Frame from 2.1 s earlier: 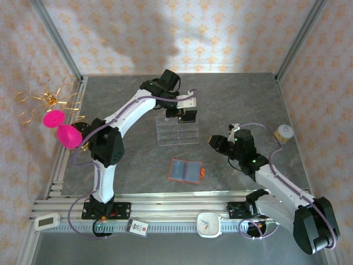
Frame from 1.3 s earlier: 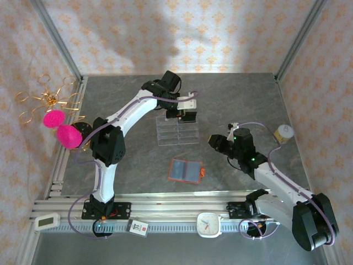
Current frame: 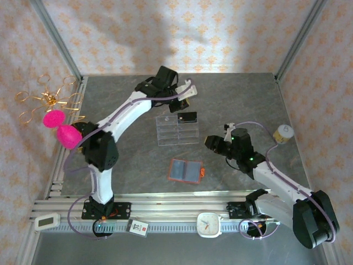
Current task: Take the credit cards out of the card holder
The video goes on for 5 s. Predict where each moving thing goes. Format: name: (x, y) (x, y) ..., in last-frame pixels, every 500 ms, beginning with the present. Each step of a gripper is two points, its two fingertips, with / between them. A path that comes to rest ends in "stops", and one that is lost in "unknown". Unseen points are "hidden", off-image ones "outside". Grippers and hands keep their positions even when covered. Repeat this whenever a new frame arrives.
robot's left gripper: (187, 100)/(188, 104) (173, 120)/(176, 123) (154, 141)/(157, 142) (159, 155)/(159, 155) (173, 166)/(173, 166) (189, 166)/(189, 166) (190, 169)/(190, 169) (186, 168)/(186, 168) (170, 171)/(170, 171) stops
robot's right gripper: (206, 140)/(211, 142) (177, 158)/(184, 156) (171, 169)/(178, 165) (178, 166)/(178, 166) (176, 167)/(178, 166) (185, 158)/(190, 158) (193, 169)/(193, 169) (193, 173)/(193, 173) (193, 172)/(193, 172) (179, 164)/(182, 163) (178, 170)/(180, 170)

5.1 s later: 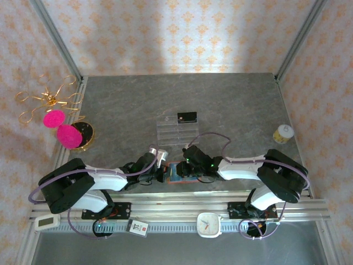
blue credit card: (176, 172) (177, 172) (178, 171) (180, 171) (184, 169) (187, 168) (185, 169) (184, 158) (181, 130) (168, 109) (170, 109)
robot's left gripper: (172, 170)/(172, 170) (172, 170)/(172, 170) (176, 166)/(176, 166) (175, 170)/(175, 170) (176, 169)/(176, 169) (179, 163)/(179, 163) (183, 170)/(183, 170) (182, 167)/(183, 167) (169, 150)/(172, 151) (157, 150)/(161, 151) (152, 147)/(156, 148)
robot's right gripper: (178, 170)/(180, 170) (180, 168)/(183, 168) (180, 165)/(183, 165) (181, 167)/(185, 167) (188, 166)/(188, 166) (191, 164)/(191, 164) (188, 166)/(191, 167) (190, 161)/(190, 161) (185, 127)/(185, 127) (171, 107)/(171, 107) (170, 107)/(170, 107)

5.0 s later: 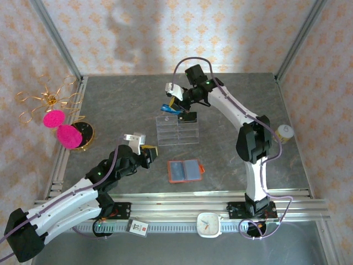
blue credit card: (170, 109) (170, 114) (168, 117) stops
robot's left gripper: (152, 147)/(156, 148) (151, 145)/(155, 146) (150, 145)/(154, 146) (151, 145)/(155, 145) (152, 150)/(156, 151) (153, 154)/(156, 154) (153, 155)/(157, 155) (162, 160)/(162, 160) (167, 168)/(167, 168) (180, 164)/(180, 164) (186, 169)/(186, 169)
robot's right gripper: (170, 107)/(170, 107) (169, 112)/(169, 112) (166, 116)/(166, 116) (159, 112)/(161, 106) (169, 129)/(175, 126) (173, 169)/(179, 165) (173, 171)/(177, 169) (175, 167)/(175, 167) (173, 166)/(174, 166) (183, 158)/(188, 157) (195, 160)/(195, 160)

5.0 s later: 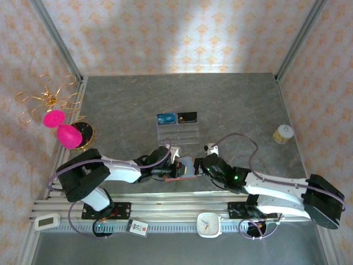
blue credit card: hidden hidden (172, 170) (173, 170) (174, 169) (175, 169) (176, 170) (177, 170) (179, 170) (182, 171) (183, 171)
robot's left gripper: (186, 169)/(186, 169) (183, 168)/(183, 168) (170, 170)/(170, 170) (170, 169)/(170, 169) (171, 169)/(171, 169) (172, 169)/(172, 169) (171, 169)/(171, 169) (178, 165)/(178, 165) (174, 168)/(174, 168) (176, 168)/(176, 168) (182, 166)/(182, 166)
robot's right gripper: (195, 160)/(195, 160) (189, 169)/(189, 169) (190, 168)/(190, 168) (183, 161)/(186, 161) (177, 164)/(181, 163) (178, 164)/(178, 164) (183, 163)/(183, 163) (183, 165)/(183, 165) (183, 165)/(183, 165) (189, 166)/(189, 166) (189, 167)/(189, 167)

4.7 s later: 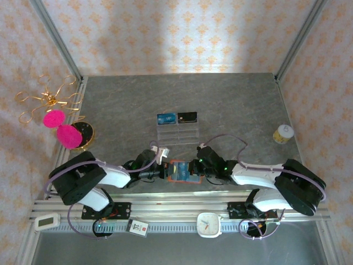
blue credit card: (183, 171) (183, 171) (183, 171) (192, 166) (183, 132) (170, 115) (165, 110) (166, 113) (166, 117) stops
robot's left gripper: (176, 168)/(176, 168) (179, 168)/(179, 168) (179, 169)/(179, 169) (179, 169)/(179, 169) (170, 146)/(173, 147) (150, 143)/(156, 144) (148, 139)/(153, 140) (147, 140)/(152, 140) (146, 139)/(151, 140) (146, 139)/(152, 140) (147, 146)/(152, 146)
robot's right gripper: (189, 167)/(189, 167) (189, 167)/(189, 167) (185, 168)/(187, 168) (196, 163)/(196, 163) (186, 127)/(186, 127) (169, 112)/(169, 112) (164, 107)/(164, 107) (166, 112)/(166, 112) (166, 114)/(166, 114) (159, 115)/(160, 109) (167, 131)/(172, 127)

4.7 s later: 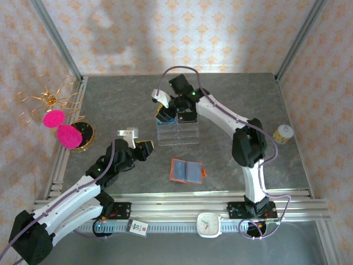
robot's left gripper: (146, 142)/(152, 142) (148, 149)/(153, 149) (150, 152)/(154, 152) (154, 155)/(156, 155) (162, 161)/(163, 161) (163, 161)/(164, 161) (170, 170)/(170, 170) (174, 169)/(174, 169) (192, 173)/(192, 173) (190, 176)/(190, 176) (182, 171)/(182, 171)
robot's right gripper: (156, 117)/(158, 112) (173, 146)/(178, 143) (174, 170)/(180, 166) (177, 169)/(177, 169) (173, 170)/(179, 167) (176, 168)/(176, 168) (174, 170)/(174, 170) (174, 167)/(179, 166) (191, 159)/(194, 158) (196, 169)/(196, 169) (194, 172)/(194, 172)

